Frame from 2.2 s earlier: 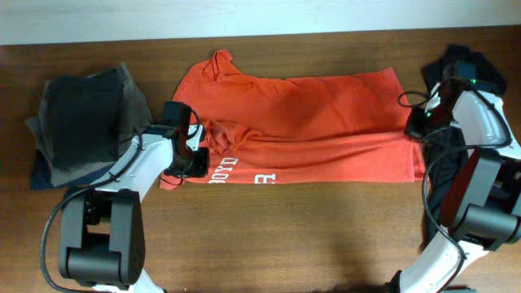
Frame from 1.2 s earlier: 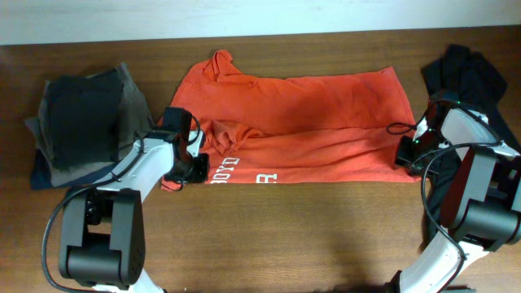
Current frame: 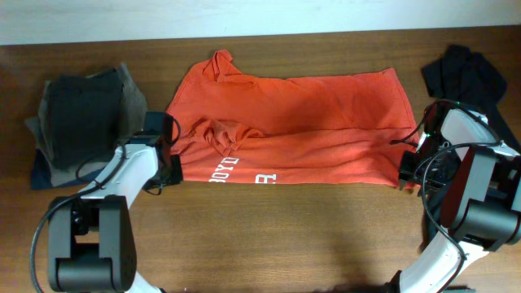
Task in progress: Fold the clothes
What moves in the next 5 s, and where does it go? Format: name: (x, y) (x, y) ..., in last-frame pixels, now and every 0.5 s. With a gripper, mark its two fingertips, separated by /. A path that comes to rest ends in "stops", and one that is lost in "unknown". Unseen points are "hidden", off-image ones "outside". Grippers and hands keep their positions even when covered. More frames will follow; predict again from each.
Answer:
orange-red T-shirt: (291, 129) (290, 129) (290, 129) (285, 133) (278, 142) (278, 142) (280, 147) (285, 161) (287, 166) stops
robot's left gripper: (154, 182)/(170, 179) (152, 161)/(170, 156) (176, 156)/(192, 153) (181, 169)/(197, 166) (166, 201)/(183, 197) (165, 200)/(182, 196) (165, 200)/(182, 196) (164, 203)/(182, 199) (167, 204)/(176, 202) (169, 112)/(190, 109) (181, 78)/(199, 76)
robot's right gripper: (401, 189)/(418, 195) (399, 186)/(415, 192) (401, 159)/(420, 167) (399, 161)/(419, 169) (392, 189)/(411, 196) (398, 154)/(401, 156) (394, 173)/(398, 175) (412, 206)/(413, 207) (419, 205)/(422, 207) (422, 166)/(440, 175) (420, 168)/(438, 177)

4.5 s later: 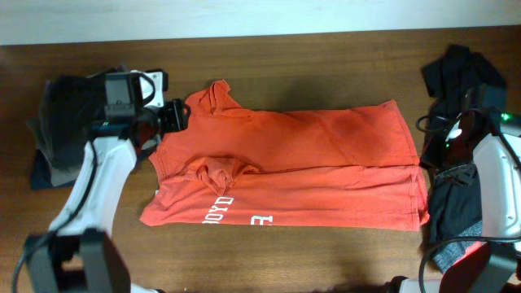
orange-red T-shirt: (287, 166) (287, 166) (287, 166) (287, 166) (287, 166) (287, 166) (287, 166) (287, 167) (286, 180) (285, 190) (285, 195)
robot's left gripper: (169, 112)/(190, 109) (181, 78)/(199, 76) (187, 101)/(199, 99) (198, 101)/(198, 101) (199, 112)/(199, 112) (198, 112)/(198, 112) (198, 112)/(198, 112) (195, 110)/(195, 110) (177, 133)/(177, 133) (166, 157)/(166, 157) (175, 196)/(175, 196)
robot's right gripper: (422, 166)/(440, 175) (420, 168)/(438, 177) (420, 168)/(438, 177) (417, 136)/(436, 142) (381, 98)/(408, 101) (385, 104)/(396, 106) (393, 104)/(393, 104) (412, 113)/(412, 113) (418, 153)/(418, 153) (421, 173)/(422, 173) (419, 186)/(419, 186)

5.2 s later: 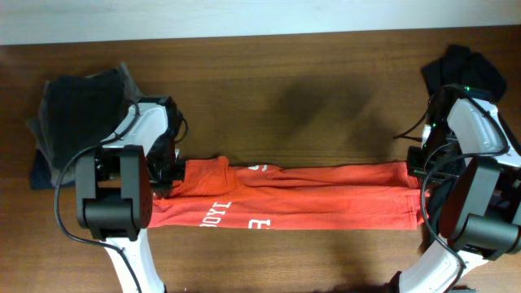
robot's left gripper: (165, 199)/(165, 199) (165, 194)/(165, 194) (161, 162)/(187, 159) (190, 152)/(213, 151) (205, 154)/(225, 151) (220, 159)/(231, 158) (223, 147)/(223, 147) (247, 179)/(247, 179) (265, 191)/(266, 192) (245, 184)/(251, 185) (200, 152)/(216, 153)
robot's right gripper: (420, 190)/(421, 190) (415, 193)/(421, 194) (395, 181)/(402, 184) (386, 179)/(396, 181) (386, 178)/(396, 181) (386, 178)/(396, 181) (386, 178)/(396, 181) (386, 179)/(396, 181) (386, 179)/(396, 181) (386, 181)/(396, 183) (401, 172)/(426, 181)

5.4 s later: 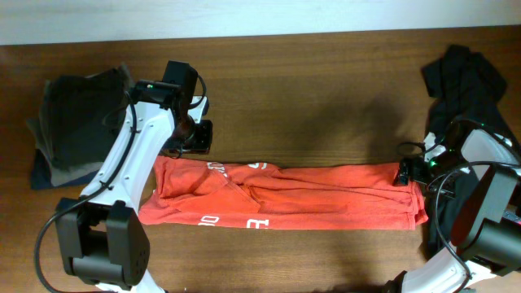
orange-red T-shirt: (285, 195) (291, 192) (314, 182) (298, 185) (293, 187) stops
robot's left gripper: (193, 150)/(209, 150) (193, 149)/(209, 149) (178, 148)/(194, 146) stops
robot's right gripper: (394, 185)/(425, 195) (402, 198)/(403, 198) (439, 148)/(439, 148) (357, 153)/(358, 153) (327, 184)/(327, 183) (317, 183)/(325, 181) (350, 159)/(370, 158) (351, 175)/(364, 174) (358, 170)/(358, 170) (349, 163)/(371, 162) (357, 160)/(357, 160)

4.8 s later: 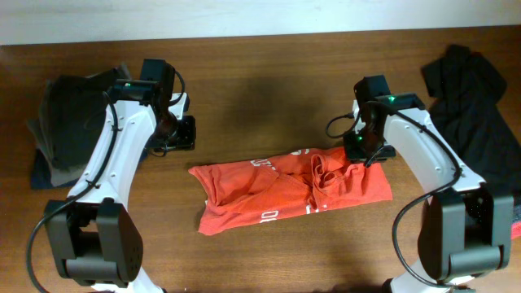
orange-red T-shirt: (291, 187) (291, 187) (290, 187) (290, 187) (290, 188) (290, 188) (290, 188) (273, 185) (235, 176) (259, 182) (273, 184)
robot's left gripper: (178, 148)/(194, 146) (178, 148)/(194, 146) (178, 148)/(194, 146) (177, 148)/(195, 146) (187, 178)/(208, 175) (200, 204)/(220, 200) (217, 205)/(228, 202) (199, 192)/(200, 192) (159, 150)/(159, 150) (255, 168)/(255, 168) (281, 171)/(282, 171)
robot's right gripper: (353, 159)/(364, 159) (327, 164)/(328, 164) (301, 178)/(311, 172) (337, 157)/(340, 156) (329, 183)/(333, 183) (329, 183)/(332, 182) (329, 184)/(333, 183) (328, 184)/(334, 183) (367, 145)/(375, 145) (381, 147)/(389, 147) (381, 147)/(389, 148)

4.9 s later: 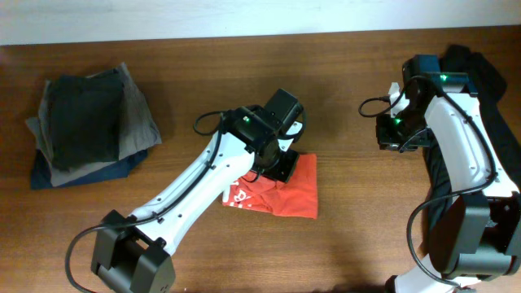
robot's left gripper: (281, 172)/(281, 172) (289, 166)/(289, 167) (289, 166)/(289, 166) (294, 171)/(294, 171) (306, 178)/(309, 180) (300, 169)/(320, 180) (215, 126)/(238, 129) (217, 159)/(238, 160) (233, 164)/(253, 165) (238, 172)/(258, 173) (238, 172)/(258, 173)
robot's right gripper: (381, 147)/(389, 148) (373, 152)/(379, 153) (321, 183)/(325, 182) (317, 188)/(321, 188) (317, 189)/(320, 189) (316, 190)/(320, 190) (328, 165)/(338, 165) (306, 178)/(322, 169) (308, 185)/(323, 174) (325, 169)/(326, 169) (336, 154)/(337, 154)

